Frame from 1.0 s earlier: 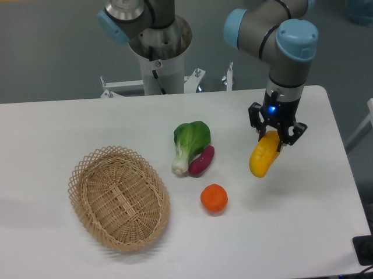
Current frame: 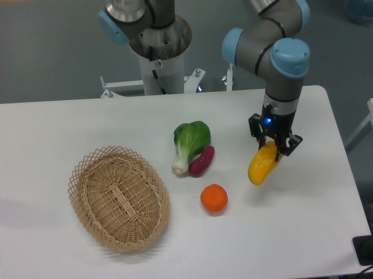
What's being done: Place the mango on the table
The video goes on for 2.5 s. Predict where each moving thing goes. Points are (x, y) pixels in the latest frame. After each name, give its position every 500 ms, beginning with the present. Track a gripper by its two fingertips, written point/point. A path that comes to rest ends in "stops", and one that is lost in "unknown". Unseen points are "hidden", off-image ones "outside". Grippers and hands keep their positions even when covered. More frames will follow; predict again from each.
yellow mango: (263, 163) (260, 172) (258, 180) (257, 184) stops
black robot gripper: (260, 149)/(278, 160) (256, 157)/(275, 170) (252, 166)/(273, 179) (255, 163)/(279, 178) (264, 152)/(293, 168) (270, 145)/(302, 161)

